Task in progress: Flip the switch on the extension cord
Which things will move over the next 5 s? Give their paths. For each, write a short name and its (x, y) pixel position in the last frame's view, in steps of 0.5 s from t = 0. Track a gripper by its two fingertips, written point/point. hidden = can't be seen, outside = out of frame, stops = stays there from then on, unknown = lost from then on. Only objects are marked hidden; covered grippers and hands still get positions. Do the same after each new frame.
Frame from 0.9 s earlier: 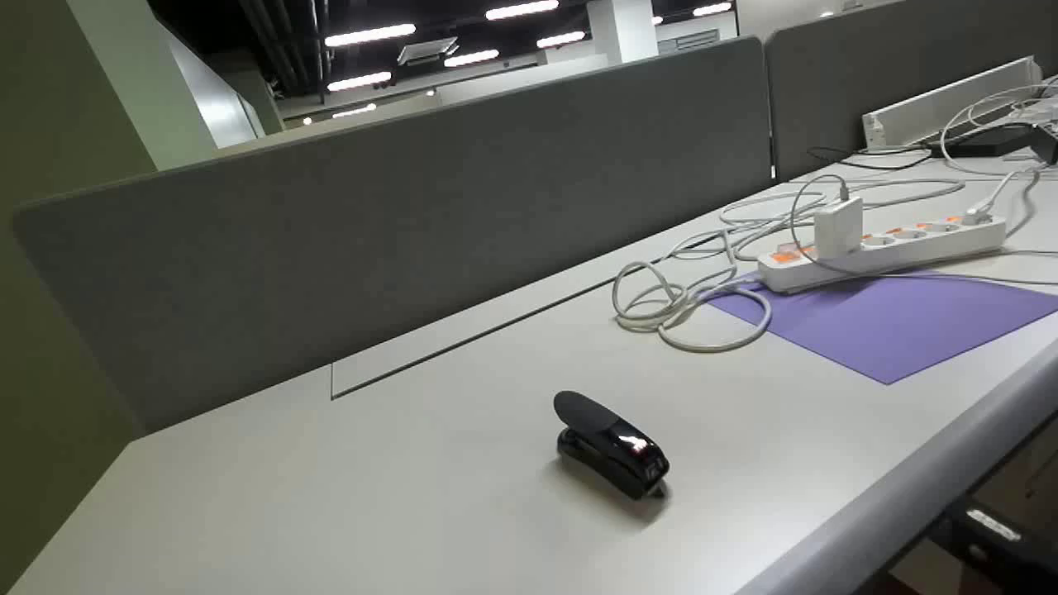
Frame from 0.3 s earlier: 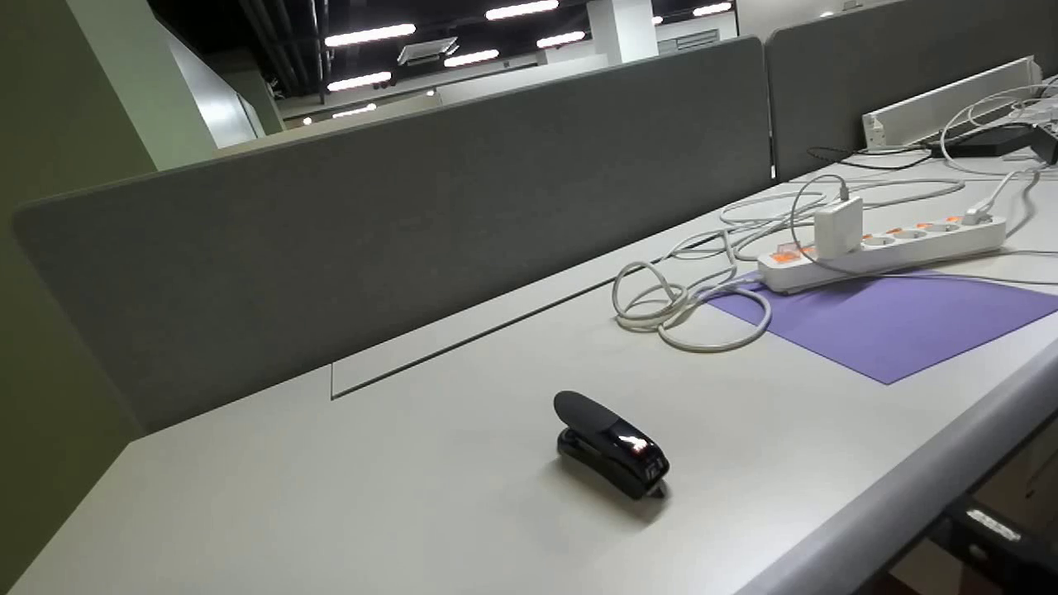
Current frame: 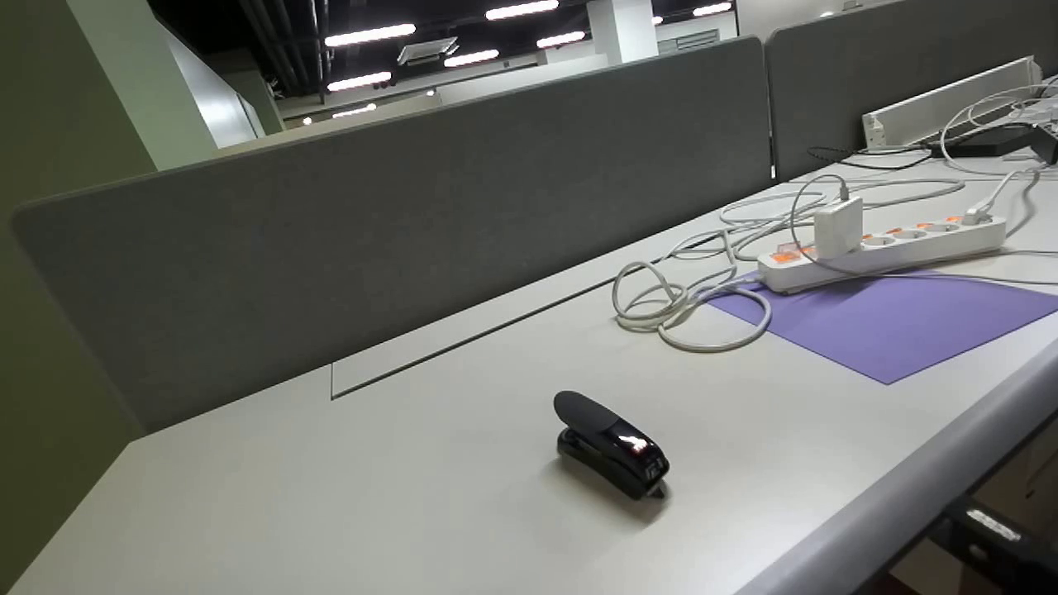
black robot gripper: outside outside outside outside outside outside (886, 113)/(933, 101) (899, 150)/(916, 145) (905, 159)/(913, 158) (912, 175)/(920, 174) (924, 201)/(932, 199)

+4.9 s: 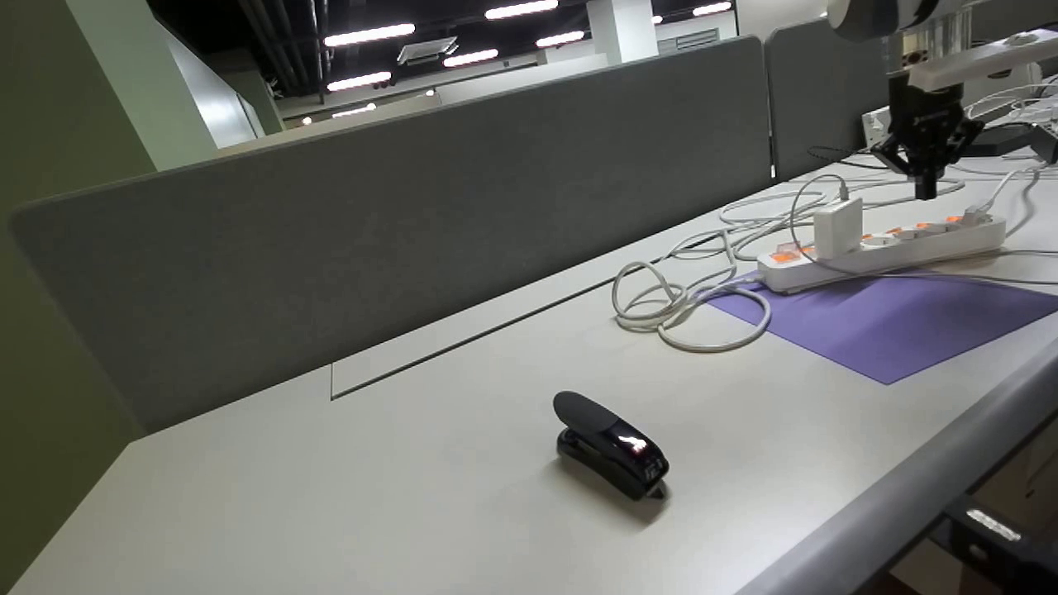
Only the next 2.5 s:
black robot gripper: (922, 200)/(931, 198) (932, 206)/(938, 205) (927, 213)/(934, 211) (921, 219)/(928, 218) stops

